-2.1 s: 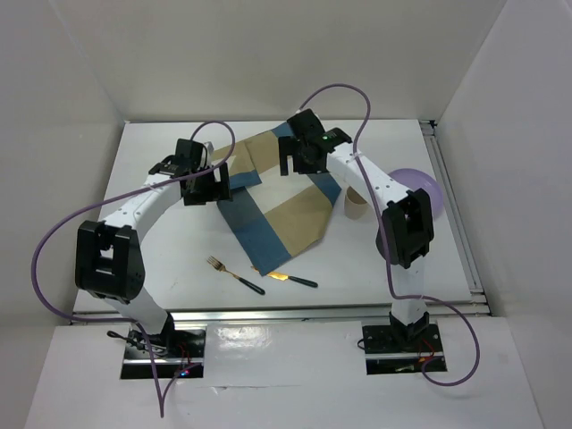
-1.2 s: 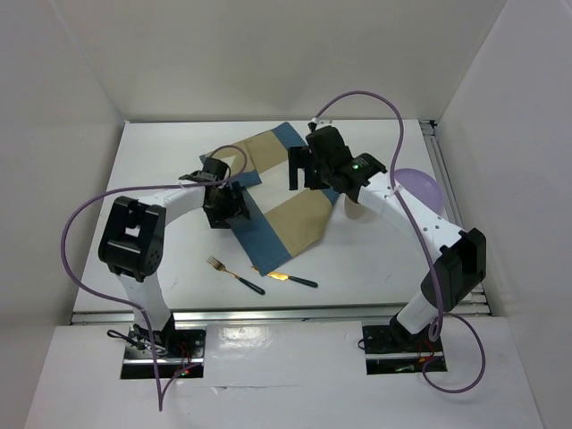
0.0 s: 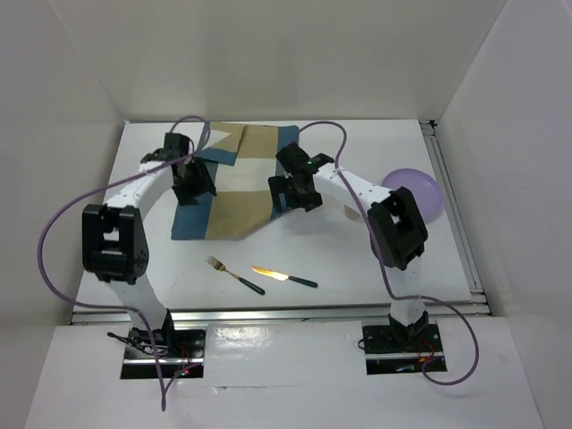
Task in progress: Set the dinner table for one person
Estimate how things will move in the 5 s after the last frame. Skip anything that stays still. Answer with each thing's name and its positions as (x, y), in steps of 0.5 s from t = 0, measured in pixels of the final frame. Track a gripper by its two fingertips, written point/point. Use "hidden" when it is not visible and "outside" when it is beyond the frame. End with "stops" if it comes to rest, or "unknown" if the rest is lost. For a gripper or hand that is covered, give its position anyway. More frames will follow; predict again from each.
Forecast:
blue and tan placemat: (237, 181) (237, 181) (245, 175) (263, 191) (251, 193) (251, 193) (251, 193) (251, 189) (248, 182) (225, 182) (194, 199)
robot's left gripper: (196, 203)/(214, 194) (217, 242)/(237, 229) (228, 224)/(228, 224) (197, 173)/(198, 173) (171, 188)/(195, 178) (158, 228)/(178, 212) (171, 217)/(176, 213) (176, 213)/(176, 213) (166, 193)/(166, 193) (147, 153)/(147, 153) (133, 137)/(133, 137)
robot's right gripper: (279, 215)/(305, 210) (273, 209)/(298, 208) (283, 209)/(283, 209) (223, 241)/(242, 235) (275, 220)/(297, 220) (293, 249)/(314, 257) (289, 252)/(306, 263) (296, 249)/(296, 249) (299, 222)/(299, 222) (303, 191)/(303, 191) (322, 173)/(322, 173)

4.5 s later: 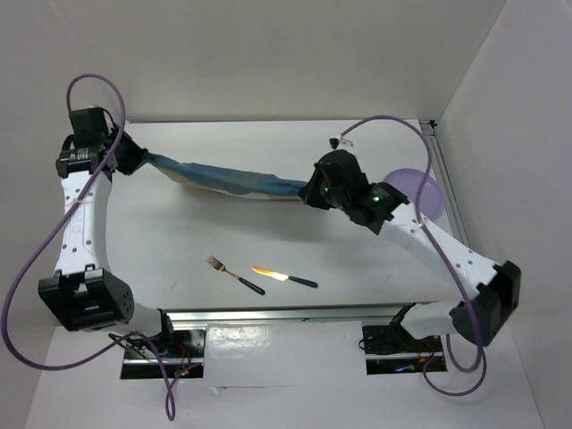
blue and tan placemat: (228, 181) (197, 197) (165, 214) (170, 216) (170, 216) (173, 215) (198, 200) (226, 195) (240, 205) (248, 217) (248, 215)
robot's left gripper: (149, 156)/(149, 156) (131, 137)/(131, 137) (151, 143)/(151, 143) (146, 137)/(146, 137) (145, 138)/(145, 138) (144, 138)/(144, 138) (138, 128)/(138, 128) (131, 135)/(131, 135) (164, 140)/(164, 140) (169, 153)/(186, 140) (172, 221)/(189, 209)
robot's right gripper: (302, 194)/(302, 194) (323, 173)/(323, 173) (258, 210)/(279, 201) (234, 244)/(246, 226) (231, 249)/(237, 242) (237, 243)/(237, 243) (258, 199)/(258, 199) (307, 178)/(307, 178) (295, 163)/(295, 163) (294, 158)/(310, 155) (280, 216)/(290, 215)

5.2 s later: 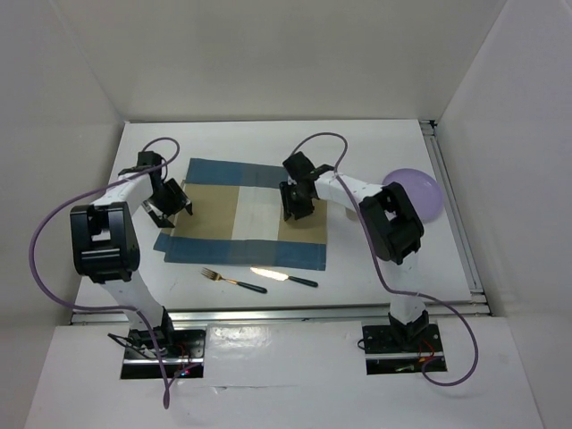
blue and tan placemat: (248, 214) (253, 210) (258, 205) (262, 200) (261, 199) (257, 196) (250, 197) (248, 198) (248, 198) (248, 198) (239, 198)
robot's left gripper: (173, 225)/(190, 213) (175, 216)/(191, 203) (186, 245)/(201, 234) (192, 254)/(203, 245) (196, 249)/(196, 249) (187, 198)/(187, 198) (168, 201)/(168, 201) (153, 231)/(172, 213) (158, 240)/(176, 223) (175, 229)/(175, 229) (161, 180)/(161, 180)
robot's right gripper: (286, 218)/(296, 217) (295, 185)/(305, 186) (292, 197)/(305, 197) (302, 200)/(316, 201) (305, 199)/(319, 199) (307, 206)/(322, 207) (304, 226)/(323, 228) (295, 221)/(314, 221) (295, 220)/(314, 221) (294, 219)/(314, 220) (291, 225)/(313, 226)

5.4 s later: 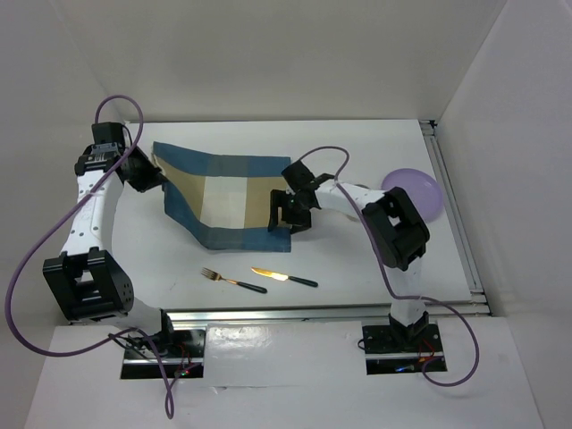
blue and tan placemat: (228, 198) (225, 185) (240, 195) (253, 207) (252, 207) (255, 205) (262, 201) (266, 204) (270, 207) stops
robot's left gripper: (164, 179)/(164, 179) (163, 171)/(163, 171) (165, 153)/(165, 153) (163, 194)/(179, 180) (187, 208)/(187, 208) (188, 229)/(188, 229) (204, 226)/(204, 226) (205, 226)/(205, 226) (208, 227)/(208, 227) (202, 200)/(204, 199) (192, 191)/(204, 187)
robot's right gripper: (269, 230)/(290, 232) (273, 211)/(273, 211) (295, 148)/(295, 148) (302, 190)/(320, 191) (292, 222)/(292, 222) (298, 233)/(298, 233) (313, 225)/(313, 225) (316, 228)/(316, 228) (323, 234)/(325, 234) (349, 169)/(372, 178) (368, 193)/(386, 201)

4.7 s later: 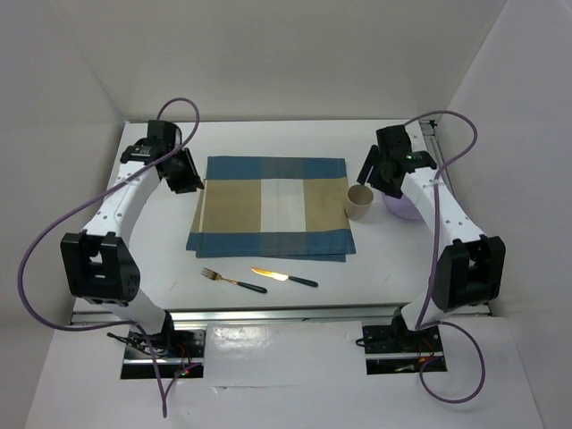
beige cup: (358, 202) (358, 199) (355, 160) (333, 159) stops
purple plate: (412, 195) (412, 195) (412, 195) (412, 195) (412, 195) (412, 195) (412, 195) (412, 195) (395, 186) (319, 142) (281, 181)
robot's left gripper: (195, 189)/(203, 186) (192, 193)/(204, 189) (195, 194)/(207, 190) (194, 202)/(209, 197) (194, 206)/(210, 201) (194, 205)/(210, 199) (194, 204)/(211, 198) (195, 204)/(211, 198) (195, 204)/(211, 198) (193, 200)/(209, 195) (191, 259)/(203, 251)
robot's right gripper: (363, 183)/(386, 192) (367, 199)/(376, 203) (373, 165)/(373, 165) (342, 160)/(342, 160) (329, 158)/(350, 162) (370, 137)/(395, 150) (409, 210)/(422, 233) (406, 209)/(414, 226) (409, 211)/(409, 212) (357, 156)/(357, 156) (296, 198)/(296, 198)

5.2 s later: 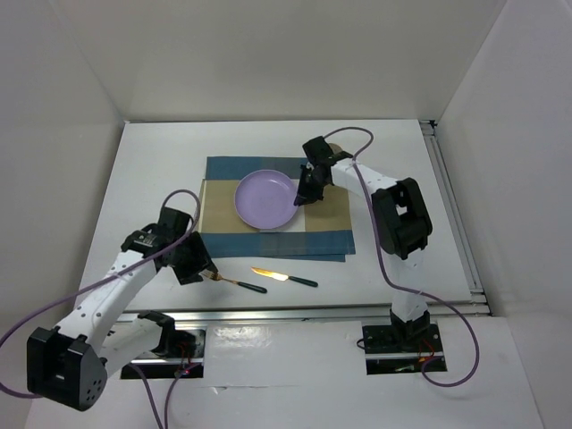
gold fork with dark handle: (234, 281) (234, 281) (234, 281) (241, 279) (242, 279) (240, 280) (240, 280) (240, 280) (243, 280) (230, 275) (227, 220)
gold knife with dark handle: (285, 277) (285, 277) (285, 277) (285, 277) (285, 277) (287, 277) (291, 276) (296, 275) (303, 272) (325, 227) (327, 201)
robot's left gripper: (202, 278)/(216, 269) (226, 287)/(245, 279) (238, 284)/(254, 277) (244, 286)/(255, 280) (236, 280)/(236, 280) (232, 239)/(232, 239) (223, 288)/(241, 283) (234, 292)/(253, 286) (242, 293)/(250, 291) (229, 286)/(232, 286) (222, 218)/(225, 218)
robot's right gripper: (296, 204)/(296, 204) (290, 203)/(308, 208) (308, 196)/(327, 202) (319, 209)/(338, 212) (295, 258)/(313, 252) (297, 290)/(310, 280) (300, 286)/(303, 284) (304, 288)/(308, 285) (314, 291)/(318, 288) (327, 241)/(331, 241) (324, 222)/(328, 222)

